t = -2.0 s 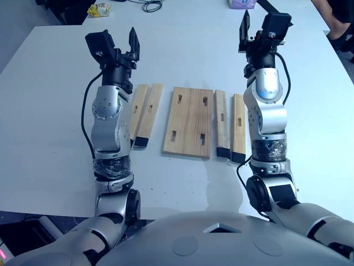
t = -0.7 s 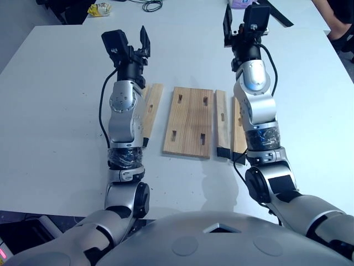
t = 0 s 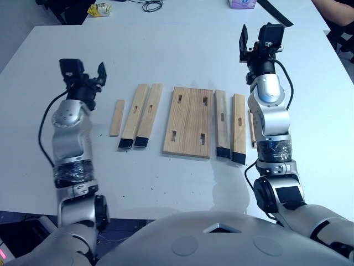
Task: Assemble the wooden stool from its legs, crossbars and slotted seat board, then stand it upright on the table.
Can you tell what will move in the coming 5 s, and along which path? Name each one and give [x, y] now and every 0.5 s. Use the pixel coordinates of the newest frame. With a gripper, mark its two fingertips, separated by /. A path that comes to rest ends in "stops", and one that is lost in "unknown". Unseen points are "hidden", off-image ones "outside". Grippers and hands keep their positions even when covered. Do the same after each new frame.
plain short wooden crossbar: [117, 118] [117, 118] [117, 118] [117, 118] [116, 106] [114, 85] [149, 60] [176, 67] [187, 79] [189, 84] [191, 89]
left gripper: [78, 64]/[102, 62] [96, 98]/[118, 98] [102, 109]/[124, 110] [108, 113]/[125, 114] [110, 101]/[123, 102] [108, 82]/[120, 81] [145, 54]/[154, 57] [174, 60]/[181, 65] [185, 72]/[192, 79] [188, 76]/[194, 85] [190, 81]/[196, 90]
right gripper: [244, 24]/[269, 23] [251, 23]/[277, 23] [254, 28]/[279, 28] [256, 30]/[280, 30] [247, 34]/[271, 34] [232, 40]/[255, 39] [192, 51]/[200, 45] [181, 62]/[186, 54] [189, 57]/[186, 50] [187, 65]/[185, 59] [185, 74]/[185, 68]

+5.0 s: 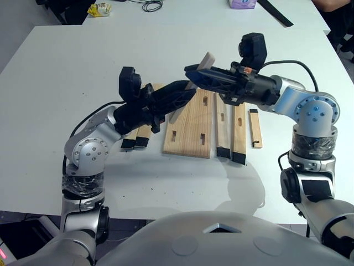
plain short wooden crossbar: [191, 89] [196, 84] [232, 83] [243, 102] [246, 108] [243, 109] [247, 106] [243, 105] [246, 104] [247, 114] [246, 115]
left gripper: [190, 81]/[196, 90] [176, 75]/[184, 86] [156, 86]/[166, 96] [139, 69]/[152, 76] [137, 70]/[149, 76] [137, 70]/[149, 76] [140, 69]/[152, 76] stops
right gripper: [185, 74]/[185, 68] [191, 69]/[191, 63] [225, 76]/[226, 68] [236, 101]/[236, 92] [238, 108]/[238, 98] [236, 108]/[236, 99] [240, 103]/[241, 95] [233, 103]/[236, 94] [237, 101]/[240, 93] [238, 112]/[240, 103] [237, 113]/[240, 104]

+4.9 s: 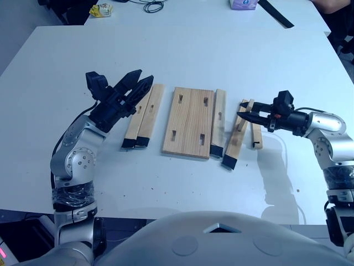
plain short wooden crossbar: [246, 115] [246, 116] [248, 122] [246, 120] stops
left gripper: [142, 70]/[153, 76] [142, 69]/[154, 76] [141, 68]/[152, 74] [139, 69]/[151, 75] [134, 74]/[146, 78] [135, 75]/[147, 79] [135, 76]/[148, 80] [136, 76]/[148, 80] [125, 70]/[138, 72] [112, 69]/[125, 67] [107, 79]/[119, 77]
right gripper: [237, 113]/[240, 104] [237, 114]/[240, 105] [235, 133]/[239, 122] [237, 135]/[246, 121] [258, 89]/[263, 68] [239, 77]/[247, 57] [221, 65]/[231, 45] [212, 88]/[221, 71] [233, 73]/[244, 60] [255, 68]/[266, 57] [253, 126]/[253, 109]

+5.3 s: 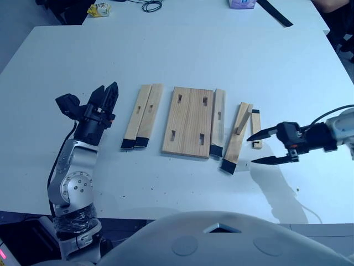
plain short wooden crossbar: [244, 120] [243, 117] [242, 114] [240, 114] [238, 114] [243, 113] [248, 111] [249, 108] [248, 102] [252, 87] [250, 38]
wooden leg with black tip: [237, 138] [236, 135] [236, 132] [235, 132] [233, 132] [237, 131] [240, 130] [241, 128] [242, 121] [248, 99] [227, 61]
left gripper: [103, 85]/[116, 82] [106, 85]/[118, 82] [109, 85]/[121, 82] [109, 90]/[121, 87] [107, 97]/[119, 94] [111, 97]/[123, 93] [114, 95]/[126, 91] [113, 93]/[125, 90] [112, 90]/[124, 86] [110, 84]/[122, 80] [136, 61]/[144, 59]
right gripper: [251, 161]/[246, 140] [242, 159]/[240, 139] [233, 156]/[234, 138] [230, 150]/[235, 136] [228, 142]/[239, 134] [231, 138]/[245, 133] [234, 136]/[249, 131] [235, 133]/[250, 129] [238, 128]/[250, 123] [245, 110]/[258, 105] [229, 74]/[240, 70]

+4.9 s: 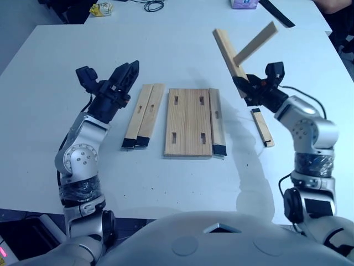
plain short wooden crossbar: [255, 44] [232, 13] [219, 21] [221, 30] [223, 39] [222, 51] [216, 56] [203, 60] [180, 65] [181, 82] [179, 104]
wooden leg with black tip: [235, 67] [196, 37] [184, 49] [183, 62] [182, 74] [187, 90] [184, 93] [174, 89] [150, 84] [140, 89] [143, 108]
left gripper: [128, 63]/[138, 60] [164, 57]/[168, 52] [166, 48]/[169, 43] [176, 57]/[179, 52] [185, 65]/[190, 61] [187, 78]/[192, 76] [184, 80]/[190, 79] [175, 77]/[181, 77] [155, 73]/[161, 79] [153, 80]/[157, 94] [154, 99]/[157, 114]
right gripper: [233, 78]/[245, 75] [212, 62]/[222, 53] [203, 73]/[211, 64] [206, 86]/[212, 77] [209, 100]/[212, 89] [210, 111]/[212, 99] [209, 114]/[209, 100] [211, 114]/[208, 97] [227, 108]/[227, 87] [244, 98]/[251, 79] [249, 92]/[258, 74]

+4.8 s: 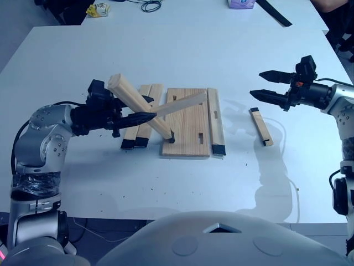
plain short wooden crossbar: [179, 104] [180, 105] [188, 112] [196, 119] [199, 122] [190, 115] [185, 114] [187, 116] [188, 119] [188, 123] [189, 126]
slotted wooden seat board: [186, 122] [185, 120] [189, 123] [194, 125] [195, 126] [188, 120] [180, 115] [180, 115] [182, 116] [184, 119] [185, 121]
wooden leg with black tip: [143, 109] [143, 107] [151, 113] [159, 120] [162, 126] [154, 119] [150, 117] [152, 118] [152, 121] [152, 123] [152, 125]
left gripper: [154, 99]/[157, 114] [154, 98]/[158, 114] [163, 105]/[166, 121] [172, 112]/[174, 129] [174, 118]/[177, 135] [165, 112]/[169, 128] [161, 110]/[165, 126] [163, 112]/[166, 128] [162, 114]/[165, 132] [159, 118]/[163, 136] [156, 121]/[162, 140]
right gripper: [249, 92]/[259, 74] [249, 91]/[258, 74] [247, 91]/[258, 74] [246, 91]/[258, 75] [244, 98]/[258, 85] [243, 103]/[260, 94] [241, 105]/[258, 98] [239, 105]/[256, 99] stops

